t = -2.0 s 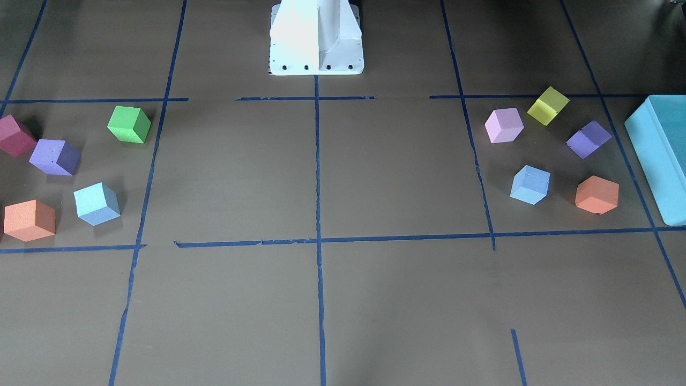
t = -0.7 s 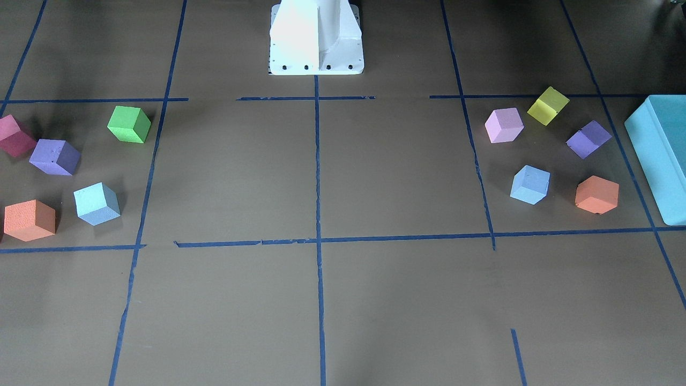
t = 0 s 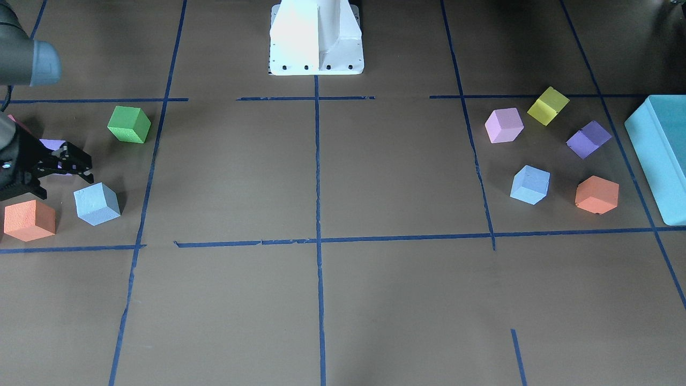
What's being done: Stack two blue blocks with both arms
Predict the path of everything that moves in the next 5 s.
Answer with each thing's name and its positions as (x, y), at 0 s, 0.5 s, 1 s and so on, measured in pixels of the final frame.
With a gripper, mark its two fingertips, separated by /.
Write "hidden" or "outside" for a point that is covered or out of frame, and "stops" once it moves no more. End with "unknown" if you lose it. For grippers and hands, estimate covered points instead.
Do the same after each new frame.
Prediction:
light blue block: (96, 204) (96, 204) (96, 204) (144, 204) (205, 204) (267, 205) (298, 201) (319, 198) stops
robot's right gripper: (92, 182)/(49, 196) (107, 186)/(66, 200) (114, 192)/(74, 204) (118, 199)/(93, 207) (168, 203)/(143, 210) (277, 200)/(253, 201) (328, 195)/(305, 194) (340, 192)/(302, 191) (338, 198)/(296, 198) (230, 200)/(182, 206) (33, 178)/outside

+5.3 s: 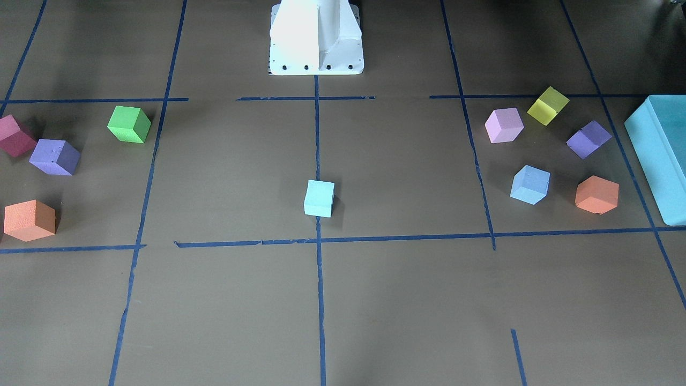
light blue block: (531, 184) (531, 184) (531, 184) (530, 184) (528, 184) (527, 184) (519, 185) (508, 187) (425, 189) (385, 188) (349, 185)
robot's left gripper: outside outside/(668, 141) (626, 173)/(586, 159) (570, 186)/(533, 170) (558, 189)/(523, 175) (545, 189)/(511, 177) (535, 190)/(513, 182) (518, 191)/(495, 183) (441, 191)/(417, 187) (353, 189)/(327, 186) (328, 184)/(303, 180)

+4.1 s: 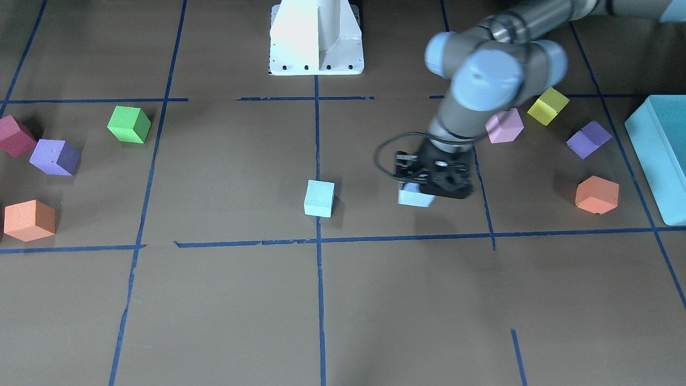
light blue block: (417, 190) (381, 187) (346, 185) (317, 183) stops
robot's left gripper: (430, 190)/(405, 186) (347, 189)/(322, 185) (328, 184)/(303, 180) (329, 185)/(304, 181) (333, 186)/(304, 182) (347, 186)/(306, 181) (421, 185)/(378, 176) (605, 185)/(560, 169) outside outside outside

